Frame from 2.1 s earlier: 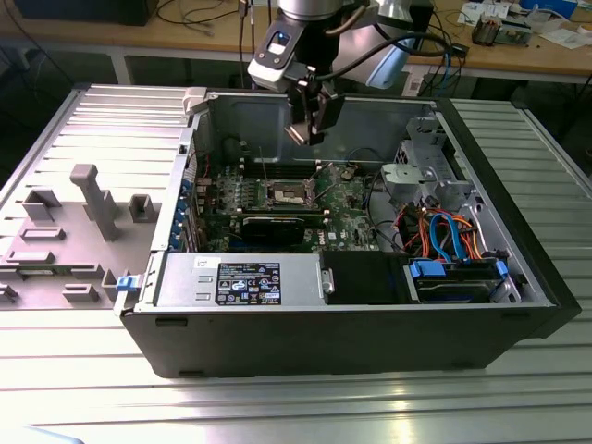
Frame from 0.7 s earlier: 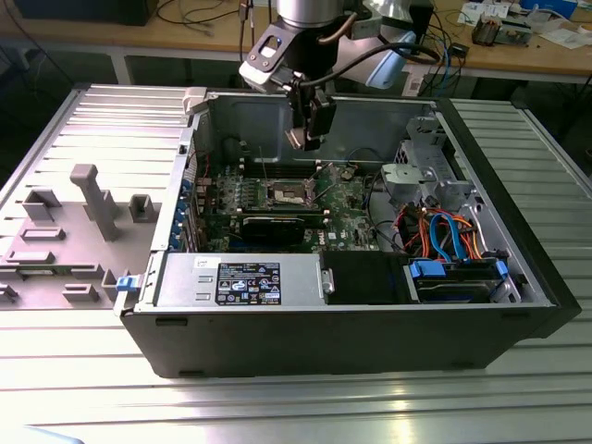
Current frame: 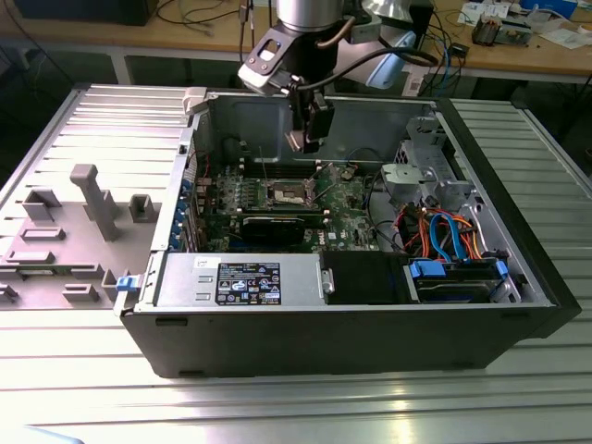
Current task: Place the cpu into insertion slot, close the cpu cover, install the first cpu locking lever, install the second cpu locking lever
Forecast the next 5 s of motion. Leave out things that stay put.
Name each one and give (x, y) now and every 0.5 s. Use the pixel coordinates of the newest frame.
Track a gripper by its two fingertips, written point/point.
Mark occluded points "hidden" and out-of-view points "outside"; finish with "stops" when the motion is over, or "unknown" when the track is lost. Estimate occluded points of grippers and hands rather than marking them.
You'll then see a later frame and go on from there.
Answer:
square silver CPU: (304, 141) (304, 143) (304, 144) (304, 144) (304, 147) (304, 148) (304, 148) (304, 148) (303, 148) (300, 150) (297, 154)
gripper: (309, 151)/(300, 133) (308, 153)/(301, 135) (308, 154)/(302, 136) (308, 154)/(302, 136) (307, 156)/(302, 138) (305, 158)/(302, 140) (305, 159)/(302, 140) (305, 159)/(302, 140) (304, 158)/(301, 139) (302, 160)/(299, 142) (298, 163)/(296, 144)

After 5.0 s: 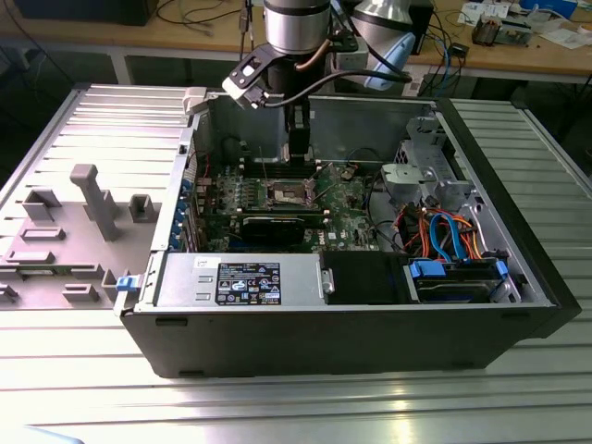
square silver CPU: (297, 154) (295, 156) (295, 156) (294, 156) (294, 156) (294, 160) (293, 165) (292, 170) (292, 175) stops
gripper: (298, 163)/(296, 144) (295, 166)/(293, 148) (294, 167)/(293, 149) (294, 167)/(293, 149) (294, 167)/(293, 149) (293, 170)/(292, 151) (293, 174)/(292, 156) (292, 180)/(291, 162) (292, 185)/(291, 167) stops

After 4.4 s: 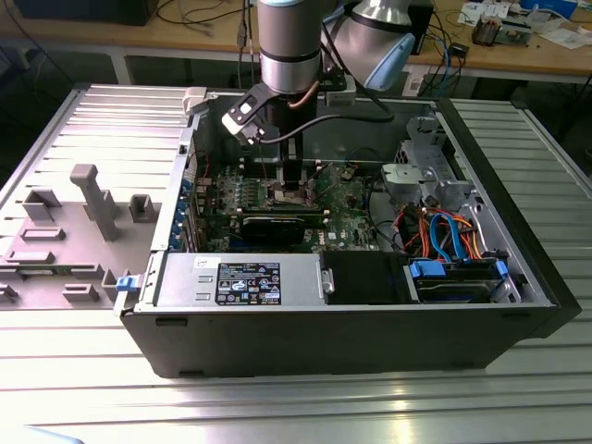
square silver CPU: (291, 179) (291, 179) (291, 179) (290, 183) (290, 186) (289, 189) stops
gripper: (291, 188)/(290, 170) (291, 188)/(290, 170) (291, 188)/(290, 170) (290, 191)/(289, 172) (289, 195)/(288, 177) (289, 197)/(288, 179) (287, 200)/(287, 183) (288, 201)/(286, 184) stops

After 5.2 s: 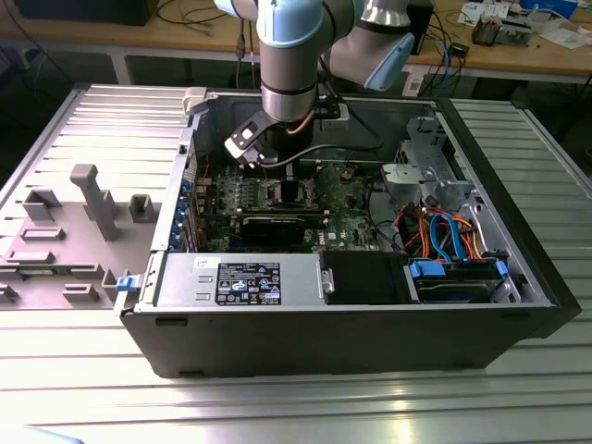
gripper: (288, 205)/(287, 187) (288, 206)/(287, 186) (288, 206)/(287, 185) (289, 201)/(288, 180) (289, 197)/(288, 177) (289, 194)/(288, 181) (288, 188)/(288, 188) stops

